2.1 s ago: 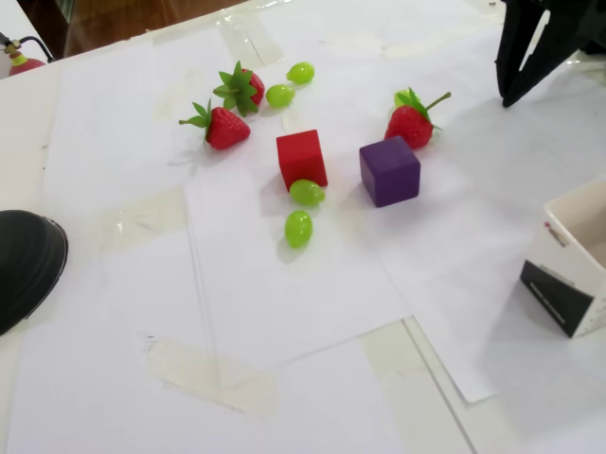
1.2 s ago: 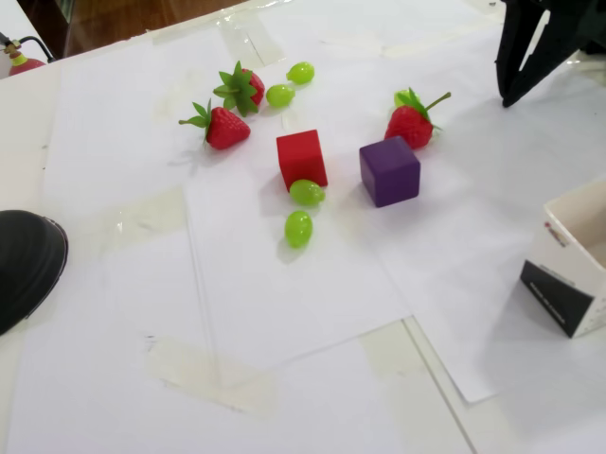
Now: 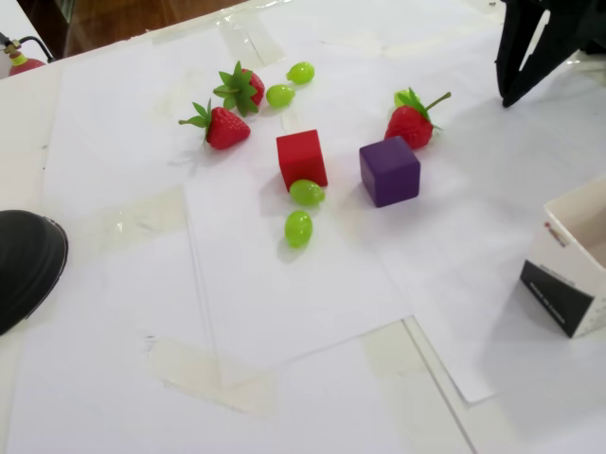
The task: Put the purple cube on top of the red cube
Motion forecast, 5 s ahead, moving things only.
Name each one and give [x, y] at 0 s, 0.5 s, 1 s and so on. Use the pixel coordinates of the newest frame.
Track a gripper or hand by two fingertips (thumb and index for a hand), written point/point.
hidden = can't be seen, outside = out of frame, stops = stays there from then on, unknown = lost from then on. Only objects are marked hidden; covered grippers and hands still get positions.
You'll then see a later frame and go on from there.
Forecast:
black robot gripper: [503, 98]/[507, 106] [500, 87]/[504, 94] [490, 40]/[493, 47] outside outside [447, 8]/[455, 26] [427, 39]/[444, 67] [403, 76]/[429, 119] [378, 114]/[414, 171] [370, 136]/[404, 199] [367, 152]/[396, 216]

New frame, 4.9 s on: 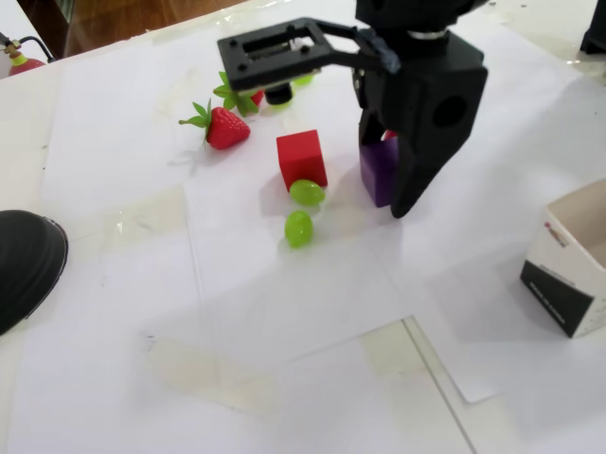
purple cube: [389, 171] [389, 172] [398, 178] [372, 133] [347, 89] [321, 57] [290, 89] [292, 130] [286, 134] [285, 130] [294, 124]
black robot gripper: [366, 151]/[397, 217] [370, 154]/[395, 215] [386, 159]/[412, 207] [361, 118]/[388, 164] [336, 78]/[364, 121] [312, 49]/[338, 91] [286, 80]/[305, 124] [288, 116]/[304, 161] [282, 120]/[297, 165] [281, 114]/[295, 159] [293, 113]/[315, 161]

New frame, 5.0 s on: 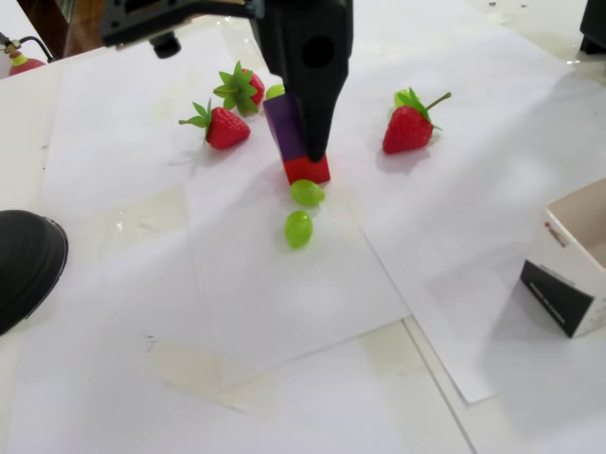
purple cube: [294, 124] [294, 124] [294, 124] [294, 124] [294, 124] [293, 124] [283, 119] [255, 114] [292, 152] stops
red cube: [304, 158] [304, 158] [304, 158] [304, 158] [304, 158] [303, 158] [308, 153] [334, 143] [352, 150] [410, 166] [410, 166]
black robot gripper: [293, 113]/[315, 161] [278, 95]/[309, 166] [280, 54]/[313, 128] [327, 0]/[345, 9] outside [430, 59]/[433, 68] [444, 88]/[447, 96] [449, 91]/[452, 99] [449, 91]/[452, 99] [450, 91]/[453, 100] [454, 93]/[457, 102]
human hand: outside outside outside outside outside outside [301, 167]/[267, 167] [280, 147]/[253, 138] [371, 157]/[311, 114] [453, 153]/[288, 110] outside

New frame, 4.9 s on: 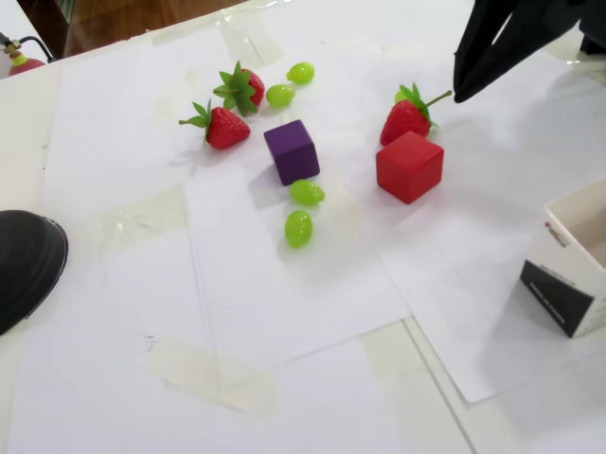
purple cube: [292, 152] [292, 152] [292, 152] [292, 152] [292, 152] [292, 152] [292, 152] [292, 152] [292, 152] [292, 152] [324, 140]
black robot gripper: [454, 93]/[457, 102] outside outside [300, 19]/[308, 32] [276, 64]/[295, 88] [265, 98]/[291, 134] [267, 110]/[300, 155] [267, 124]/[301, 174] [267, 134]/[297, 181] [277, 136]/[301, 178] [309, 125]/[337, 166]

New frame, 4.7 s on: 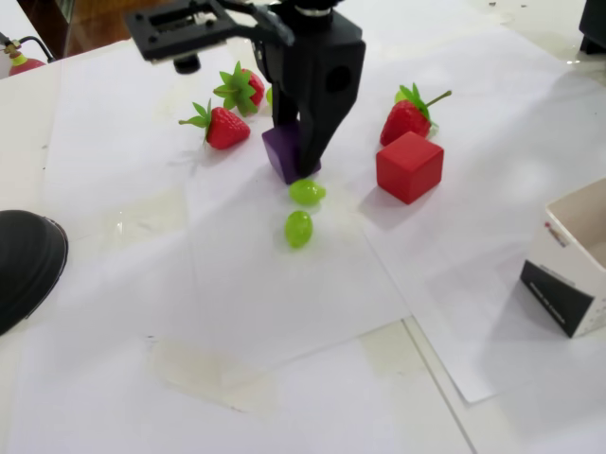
purple cube: [292, 151] [345, 132] [398, 113] [413, 113] [410, 127] [411, 132] stops
black robot gripper: [281, 136]/[303, 177] [328, 117]/[360, 159] [375, 98]/[417, 141] [388, 98]/[432, 142] [382, 110]/[426, 153] [366, 113]/[426, 159] [392, 74]/[433, 107] [438, 24]/[442, 34] outside [423, 66]/[426, 76] [467, 95]/[470, 104]

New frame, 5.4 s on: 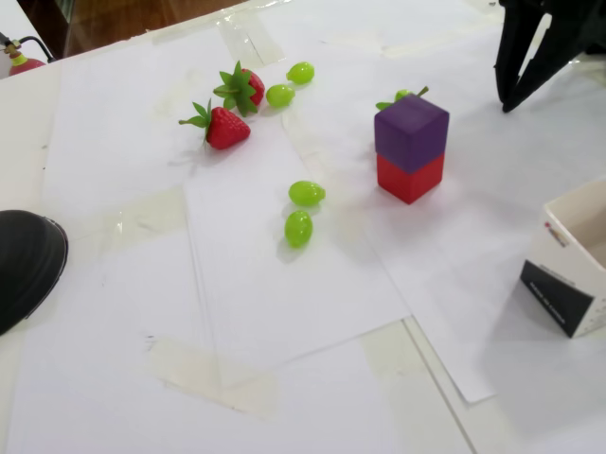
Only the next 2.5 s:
black robot gripper: [501, 102]/[505, 112] [505, 103]/[509, 112] [508, 104]/[513, 112] [513, 105]/[518, 114] stops

